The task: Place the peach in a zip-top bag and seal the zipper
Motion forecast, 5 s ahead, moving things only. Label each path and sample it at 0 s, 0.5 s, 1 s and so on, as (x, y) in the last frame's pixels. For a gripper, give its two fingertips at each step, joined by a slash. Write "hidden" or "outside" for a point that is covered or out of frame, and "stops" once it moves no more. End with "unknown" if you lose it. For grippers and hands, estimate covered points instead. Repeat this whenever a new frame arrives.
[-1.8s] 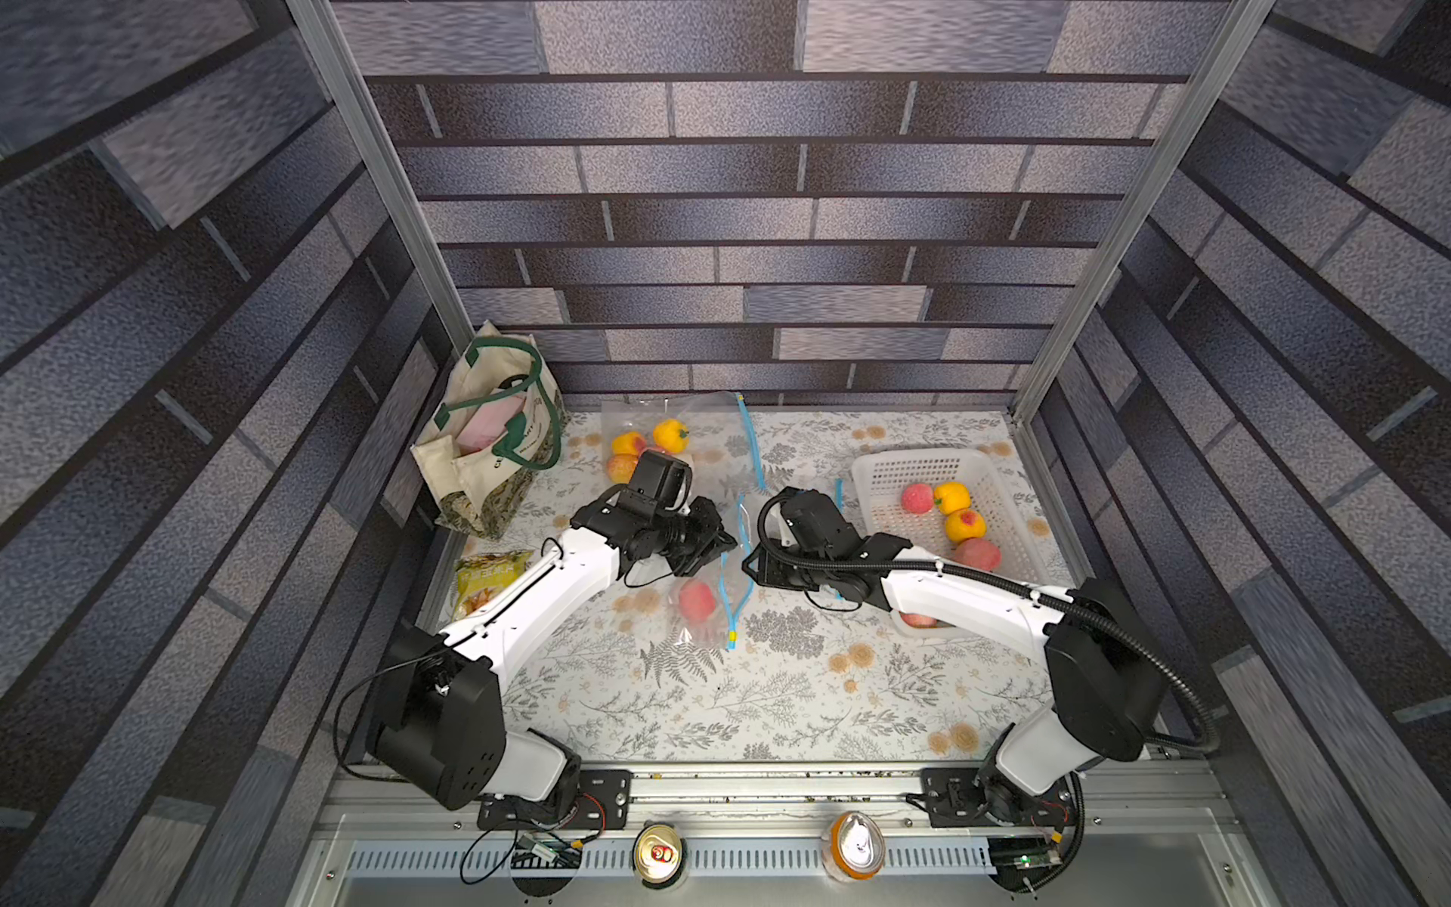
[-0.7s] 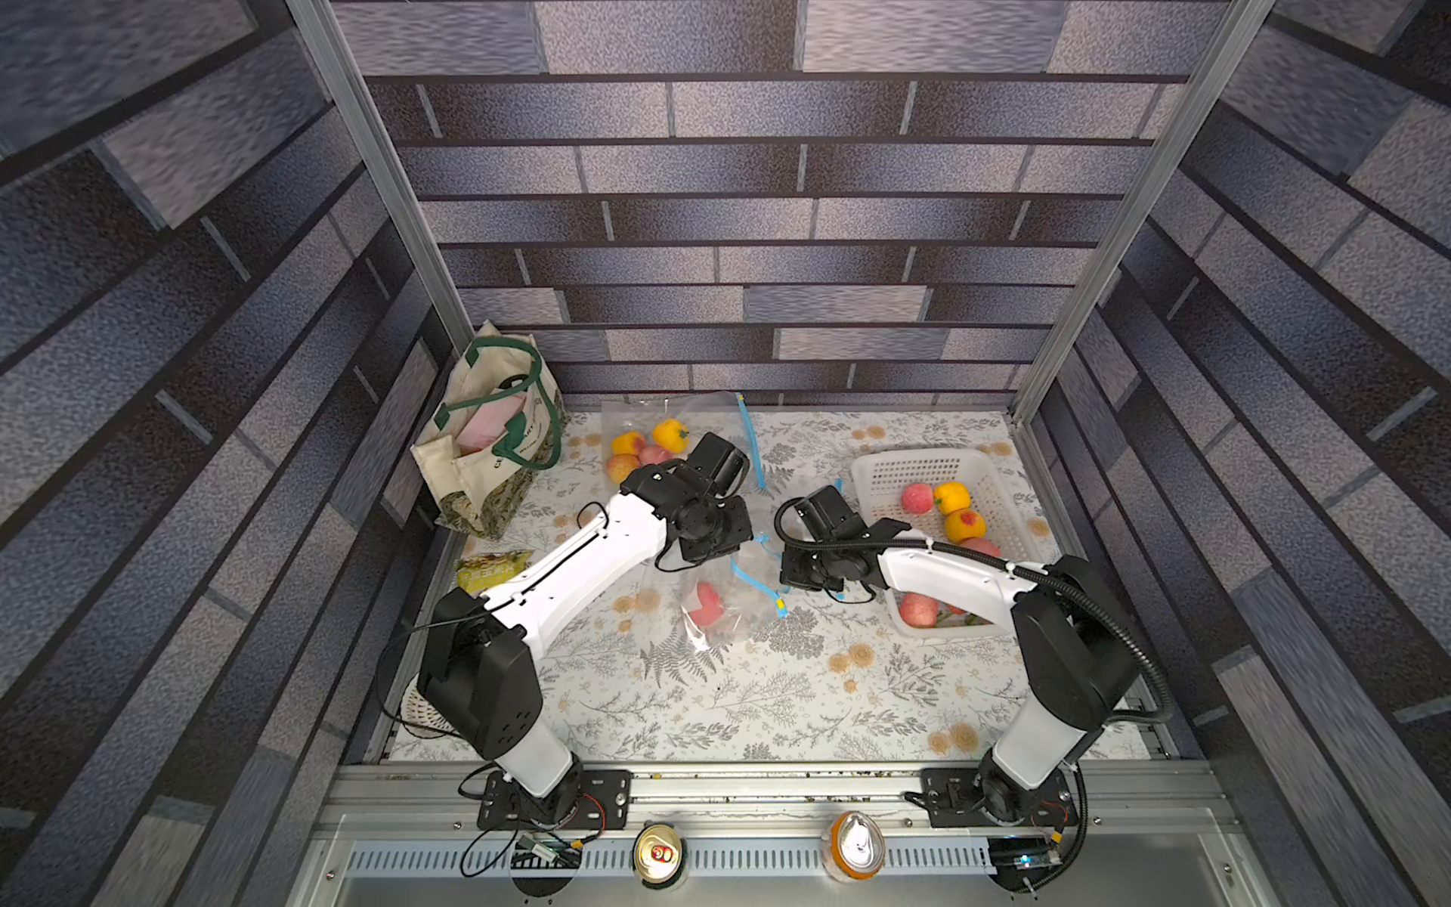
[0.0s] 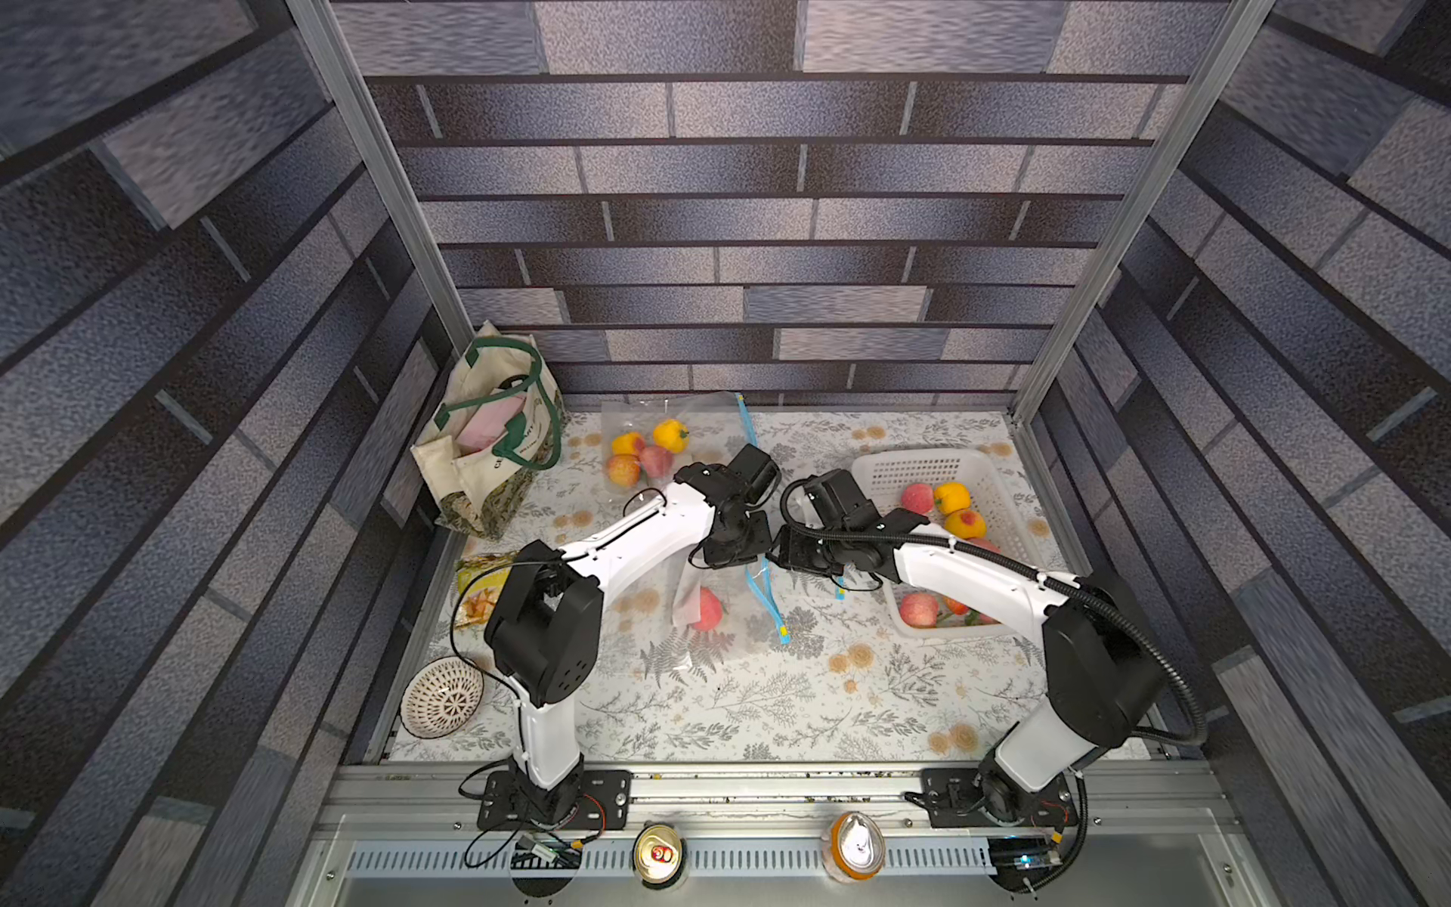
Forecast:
pink peach: (916, 497) (916, 497) (916, 497) (916, 497) (904, 499) (842, 518) (782, 562) (761, 576) (743, 589) stops
robot's left gripper: (750, 559)/(750, 559) (756, 552)/(757, 551) (767, 549)/(768, 549) (768, 548)/(768, 548) (771, 550)/(771, 550) (770, 541)/(770, 540) (774, 535)/(774, 534) (775, 531)/(776, 530) (767, 536)/(767, 536) stops
robot's right gripper: (768, 552)/(790, 557) (904, 489)/(938, 505) (908, 494)/(942, 504) (901, 499)/(933, 508) (902, 500)/(929, 508) (819, 533)/(840, 537) (765, 567)/(782, 570) (758, 576)/(782, 579) (773, 549)/(802, 555) (929, 493)/(971, 501) (930, 494)/(970, 497)

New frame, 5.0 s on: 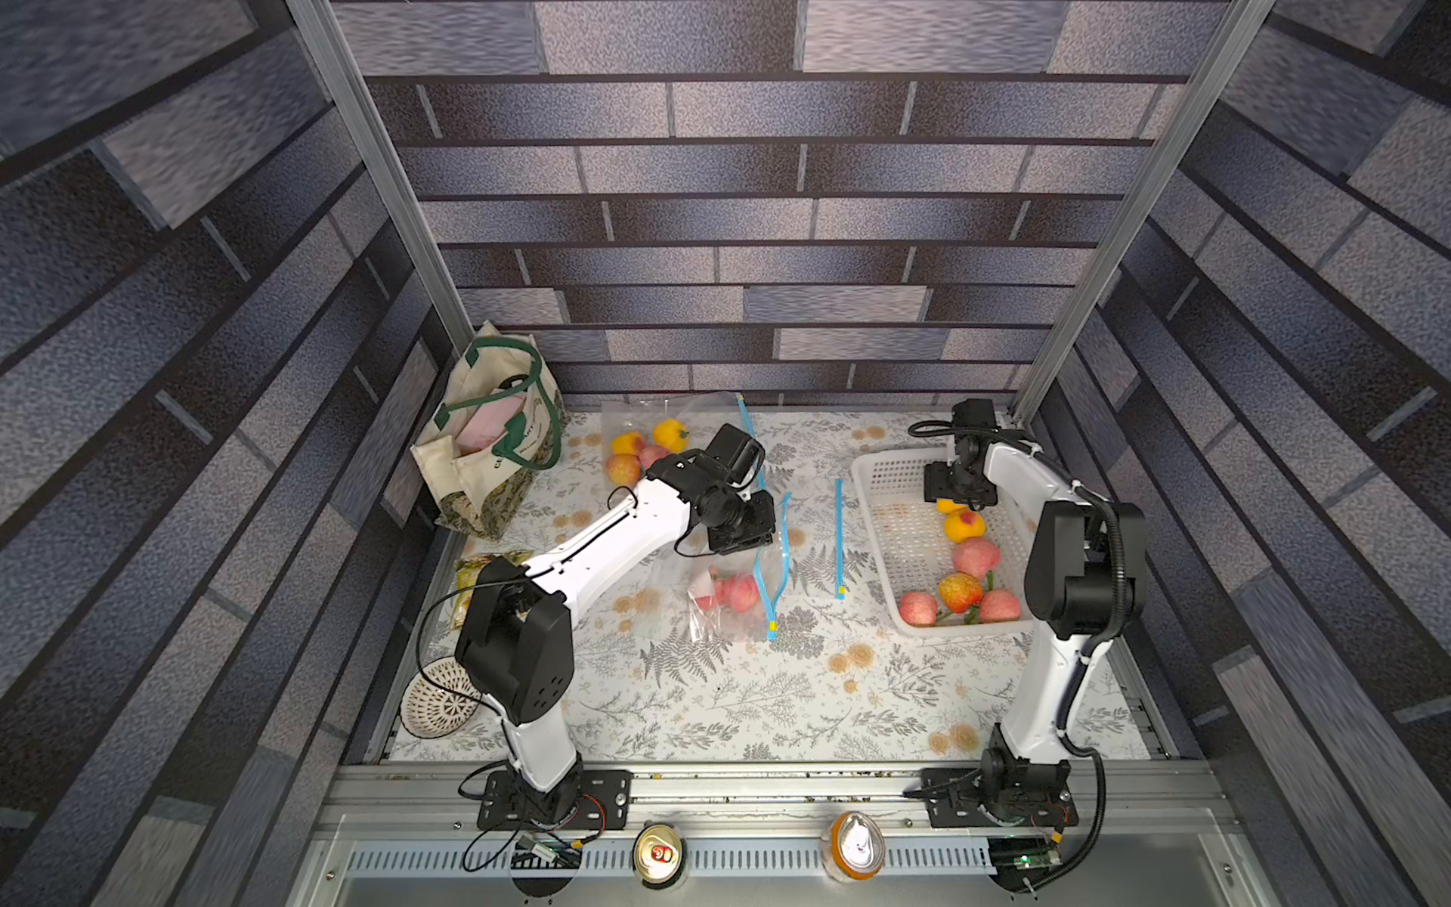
yellow peach: (952, 497) (948, 499) (859, 523) (778, 562) (757, 572) (745, 585) (736, 601) (734, 603) (737, 599) (734, 596) (746, 594)
yellow peach with red blush: (964, 526) (964, 526) hidden (964, 526) (964, 526) (962, 526) (959, 526) (959, 526) (873, 483) (771, 560) (764, 553)
robot's right gripper: (930, 494)/(970, 497) (930, 499)/(959, 501) (866, 512)/(895, 510) (760, 576)/(781, 571) (743, 572)/(769, 565) (849, 497)/(886, 504) (946, 512)/(989, 523) (944, 523)/(981, 532) (864, 482)/(895, 485) (759, 563)/(782, 562) (743, 549)/(775, 546)

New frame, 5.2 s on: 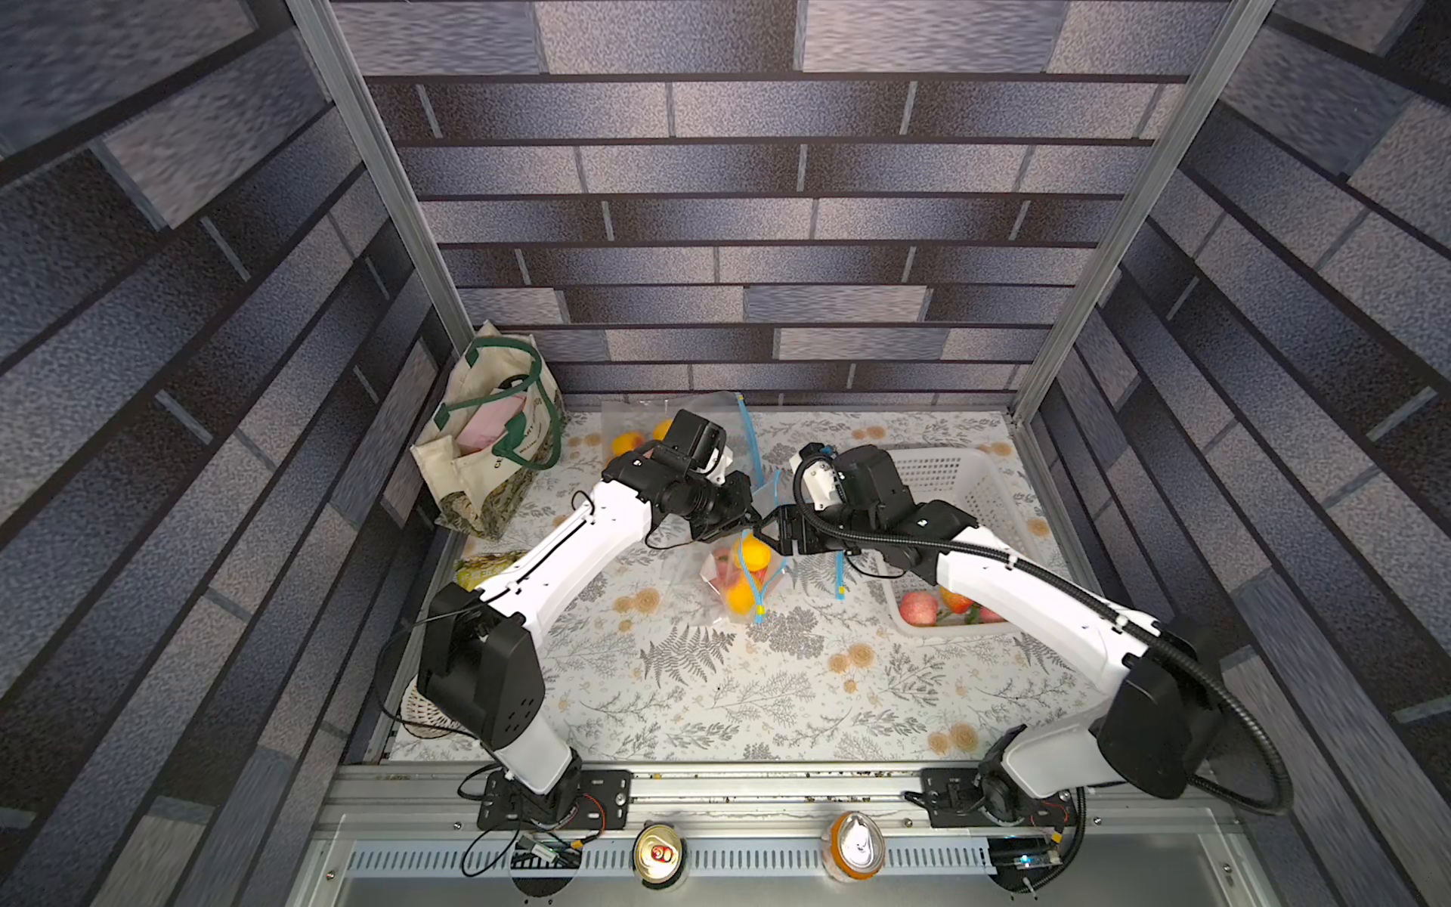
clear zip-top bag with blue zipper: (741, 553) (750, 552) (759, 551) (766, 546) (772, 539) (773, 534) (773, 530) (763, 524) (751, 520) (744, 517) (741, 535)
pink peach: (721, 571) (731, 568) (741, 565) (746, 562) (750, 559) (750, 554) (750, 548) (740, 546) (733, 544) (732, 551) (731, 565)
pink peach: (732, 565) (743, 563) (754, 561) (759, 555) (761, 548) (761, 545) (760, 543) (751, 540) (750, 538) (746, 540) (744, 553)
yellow peach: (739, 594) (747, 592) (755, 590) hidden hidden hidden (762, 562) hidden (734, 549) stops
yellow peach with red blush: (755, 553) (755, 544) (755, 535) (756, 527) (757, 519) (757, 515) (757, 513) (751, 512) (746, 517) (742, 521) hidden
robot's left gripper: (761, 523)/(761, 522) (762, 525)/(763, 525) (769, 527)/(785, 522) (746, 506)/(779, 517) (757, 599)/(772, 617) (759, 587)/(776, 603) (773, 594)/(785, 607) (759, 582)/(760, 582) (726, 562)/(726, 562) (732, 530)/(732, 530) (732, 547)/(732, 548)
robot's right gripper: (754, 532)/(789, 528) (770, 534)/(787, 533) (785, 522)/(786, 522) (807, 498)/(807, 498) (804, 499)/(805, 500) (802, 495)/(802, 495) (801, 495)/(801, 496) (798, 489)/(799, 490) (801, 474)/(820, 484) (751, 482)/(758, 453) (743, 537)/(735, 511)

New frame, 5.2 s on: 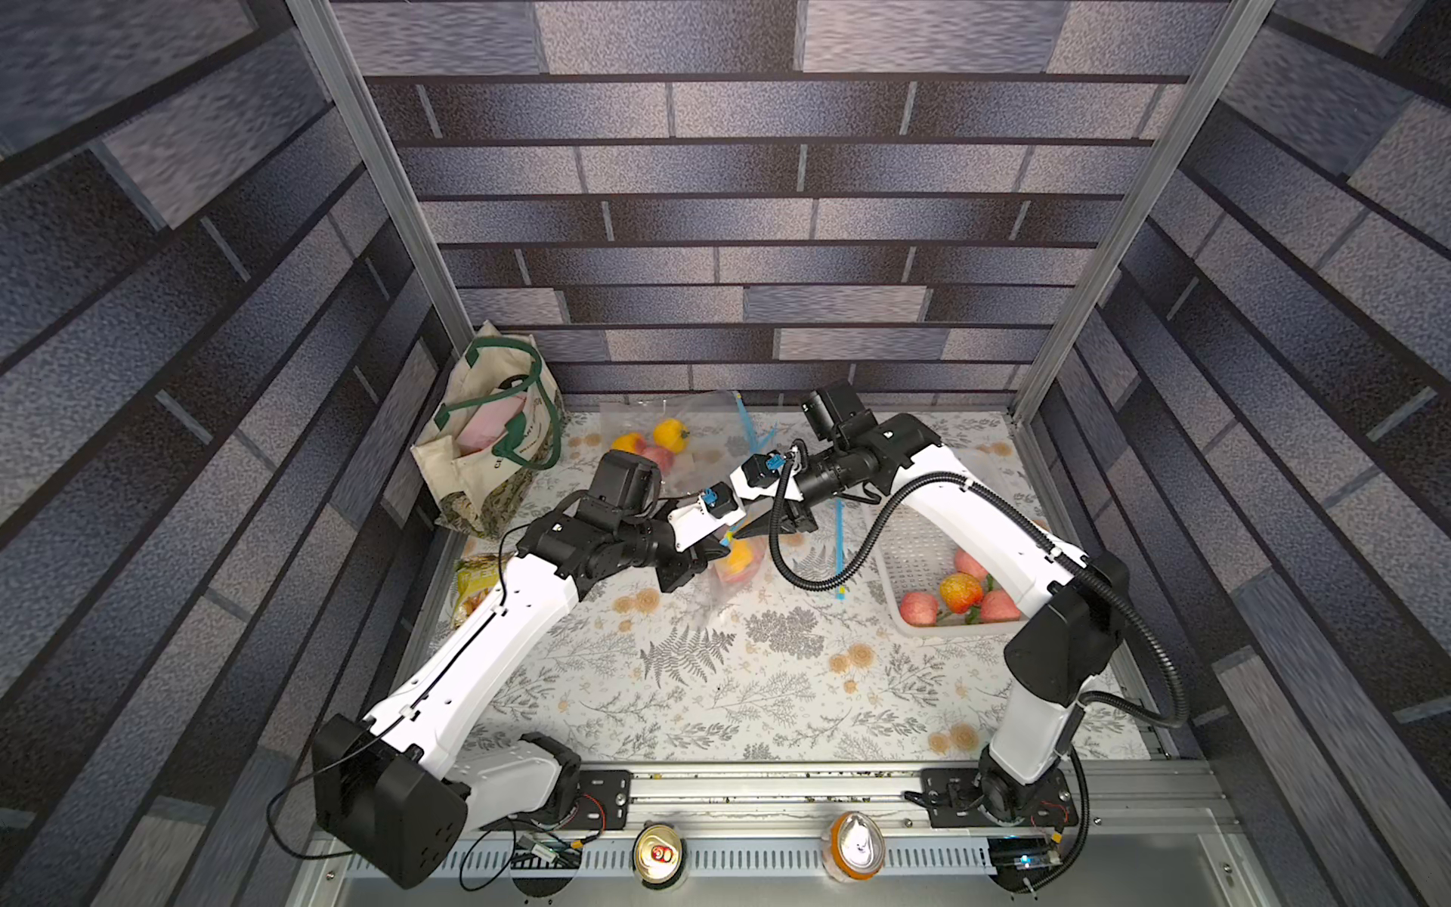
robot's right gripper: (737, 534)/(728, 510) (730, 540)/(721, 521) (725, 543)/(714, 517) (725, 545)/(716, 527) (724, 539)/(724, 538) (723, 534)/(722, 533) (723, 536)/(723, 535) (723, 537)/(722, 536) (721, 537)/(712, 518) (716, 544)/(707, 525) (711, 543)/(705, 529)

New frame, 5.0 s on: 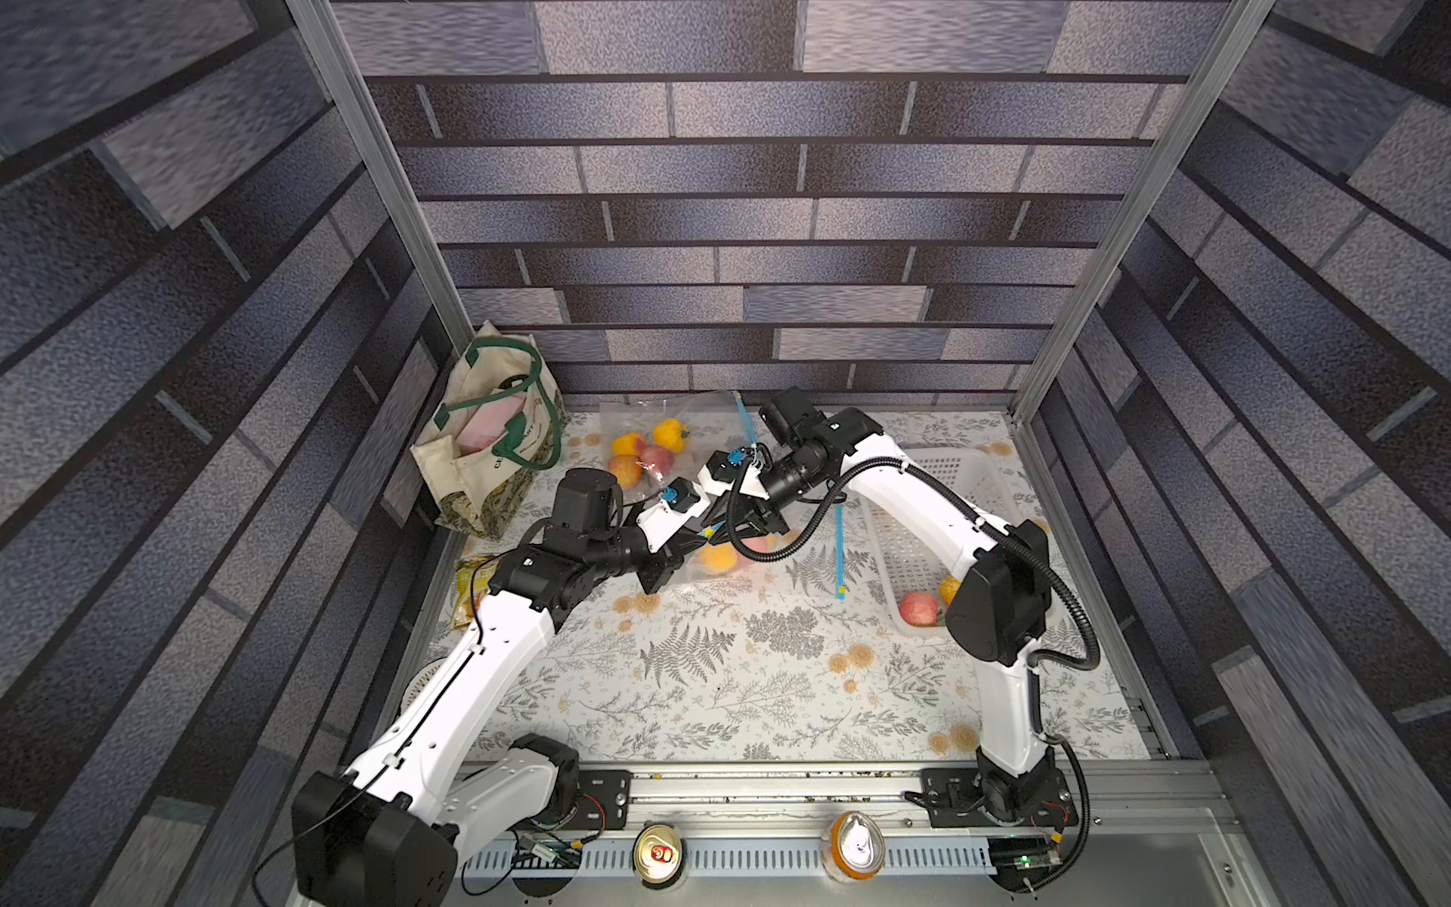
clear zip-top bag with blue zipper: (739, 542) (739, 542) (739, 543) (738, 545) (736, 545) (735, 541) (737, 539) (739, 537) (759, 540) stops
robot's left gripper: (705, 540)/(705, 541) (704, 541)/(705, 541) (704, 541)/(704, 541) (703, 541)/(703, 541) (683, 534)/(683, 534) (671, 528)/(671, 529) (671, 528)/(671, 529) (671, 528)/(671, 529) (694, 531)/(694, 531) (719, 535)/(720, 536) (723, 534)/(724, 535)
robot's right gripper: (711, 543)/(705, 529) (710, 541)/(704, 529) (707, 539)/(705, 535) (719, 535)/(717, 532) (762, 523)/(760, 519) (812, 509)/(812, 506) (824, 505)/(824, 502) (826, 503)/(826, 499) (831, 448)/(843, 450) (842, 507)/(858, 536) (811, 505)/(823, 536)

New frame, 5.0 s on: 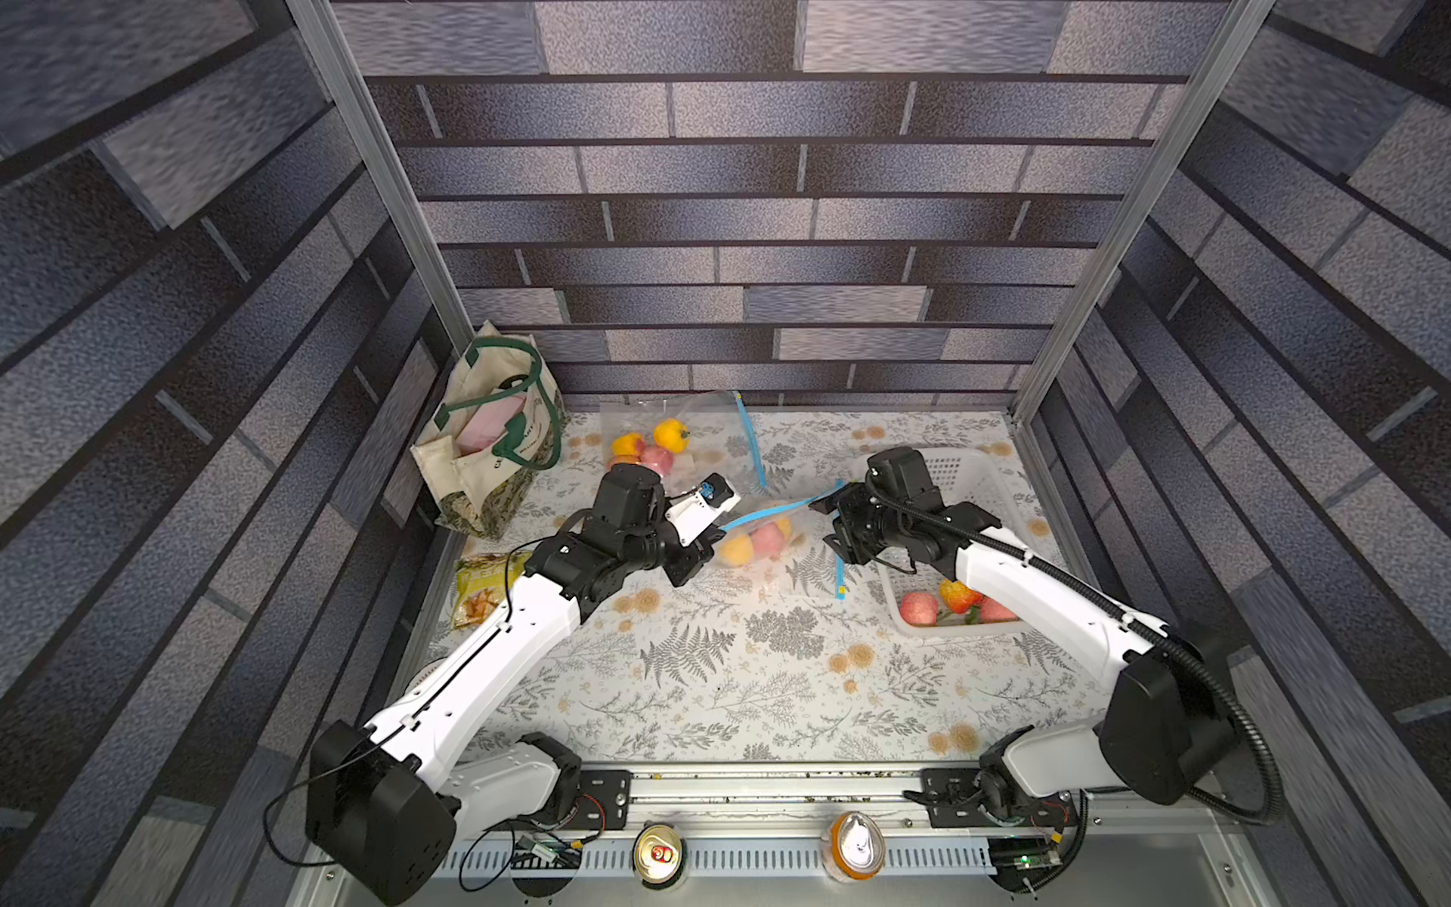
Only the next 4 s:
clear zip-top bag with blue zipper: (769, 537) (764, 540) (764, 540) (741, 535) (694, 499) (689, 512) (755, 550) (776, 567) (778, 574)
pink peach: (757, 537) (755, 537) (753, 540) (744, 537) (703, 524) (682, 551) (718, 583) (729, 600) (727, 611)
pink peach: (766, 540) (764, 540) (759, 542) (753, 531) (698, 501) (682, 531) (715, 563) (721, 580) (718, 592)
yellow peach: (734, 549) (730, 546) (728, 549) (728, 558) (694, 542) (687, 574) (732, 602) (749, 619) (749, 632)
yellow peach with red blush: (780, 531) (775, 531) (773, 533) (762, 524) (710, 494) (689, 512) (710, 539) (712, 553) (707, 566)
robot's left gripper: (723, 534)/(724, 535) (722, 535)/(722, 536) (725, 535)/(725, 536) (702, 510)/(714, 527) (580, 474)/(599, 468) (612, 500)/(643, 496) (672, 507)/(705, 521) (722, 456)/(735, 490) (755, 484)/(753, 521)
robot's right gripper: (811, 505)/(823, 536) (802, 475)/(815, 507) (785, 505)/(795, 526) (770, 490)/(771, 491) (669, 451)/(669, 451) (674, 465)/(674, 465) (777, 504)/(777, 503) (790, 521)/(791, 520) (776, 543)/(776, 542)

